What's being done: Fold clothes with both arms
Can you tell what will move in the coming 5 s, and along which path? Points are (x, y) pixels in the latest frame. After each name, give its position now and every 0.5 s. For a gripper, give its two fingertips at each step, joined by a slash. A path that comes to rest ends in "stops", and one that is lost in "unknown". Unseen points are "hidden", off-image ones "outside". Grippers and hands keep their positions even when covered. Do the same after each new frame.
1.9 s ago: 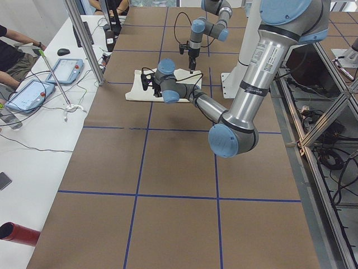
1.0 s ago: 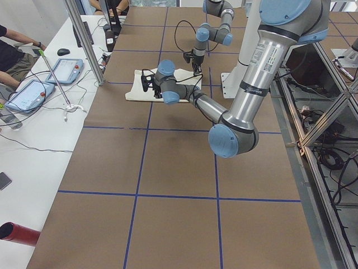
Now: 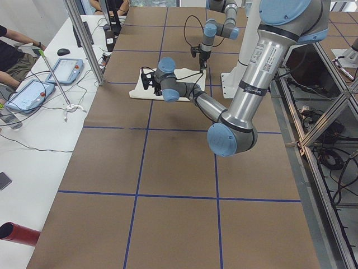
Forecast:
robot's left gripper: (155, 93)/(153, 87) (155, 93)/(153, 87) (156, 89)/(155, 83) (160, 90)/(158, 84) (160, 90)/(159, 84) (160, 90)/(159, 84) (161, 89)/(159, 83) (161, 89)/(159, 83) (161, 89)/(159, 83) (166, 91)/(163, 84) (189, 93)/(186, 87)

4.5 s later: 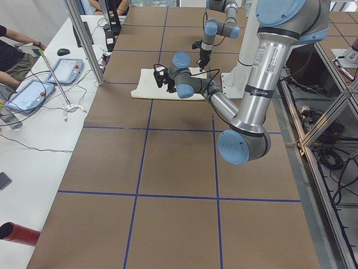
robot's left gripper: (167, 91)/(165, 85) (191, 93)/(188, 87) (206, 97)/(202, 91) (207, 99)/(203, 94) (205, 98)/(204, 95) (206, 90)/(206, 90) (212, 78)/(211, 77) (199, 69)/(199, 69) (180, 73)/(179, 73) (165, 82)/(165, 81) (152, 88)/(152, 87)
robot's right gripper: (201, 72)/(201, 72) (201, 71)/(202, 71) (201, 71)/(202, 71) (201, 71)/(201, 71) (201, 71)/(202, 71) (201, 70)/(202, 70) (204, 64)/(204, 64) (190, 57)/(190, 56) (171, 57)/(172, 57) (159, 65)/(160, 65) (153, 72)/(154, 72)

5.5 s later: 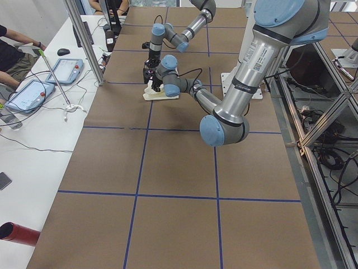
robot's left gripper: (153, 89)/(152, 86) (164, 92)/(164, 92) (167, 93)/(167, 93) (169, 92)/(169, 92) (179, 87)/(179, 87) (188, 85)/(188, 85) (183, 81)/(183, 81) (178, 89)/(177, 83) (179, 90)/(178, 84) (180, 88)/(179, 83) (180, 83)/(180, 83)

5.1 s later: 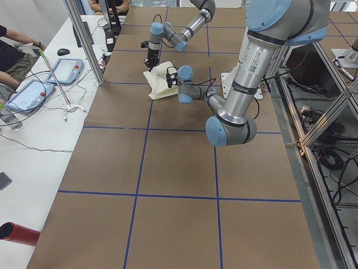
cream shirt: (163, 81) (164, 80) (165, 80) (165, 80) (164, 80) (162, 80) (157, 79) (153, 78) (151, 76) stops
robot's left gripper: (181, 83)/(181, 83) (189, 84)/(189, 84) (190, 85)/(190, 83) (190, 84)/(189, 76) (185, 83)/(183, 75) (184, 84)/(183, 75) (184, 84)/(182, 76) (184, 85)/(182, 76) (183, 85)/(181, 76) (172, 98)/(171, 89) (153, 120)/(156, 112)
robot's right gripper: (151, 72)/(151, 72) (151, 73)/(151, 72) (151, 73)/(152, 73) (147, 72)/(154, 69) (157, 77)/(165, 73) (159, 78)/(160, 77) (151, 78)/(151, 78) (148, 73)/(148, 73) (142, 64)/(144, 63) (139, 46)/(146, 43) (148, 30)/(152, 26)

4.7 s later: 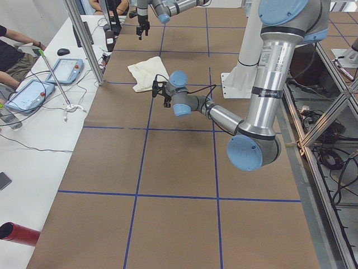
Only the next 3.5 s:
robot's left gripper: (165, 105)/(165, 96) (148, 131)/(152, 123) (141, 157)/(150, 141) (146, 185)/(154, 166) (155, 187)/(162, 168) (156, 186)/(164, 167) (153, 180)/(162, 161) (153, 179)/(162, 161)
robot's right gripper: (142, 40)/(147, 36) (154, 25)/(156, 21) (169, 14)/(170, 12) (171, 12)/(172, 10) (171, 10)/(170, 6) (173, 7)/(172, 2) (176, 6)/(175, 1) (176, 7)/(175, 2)

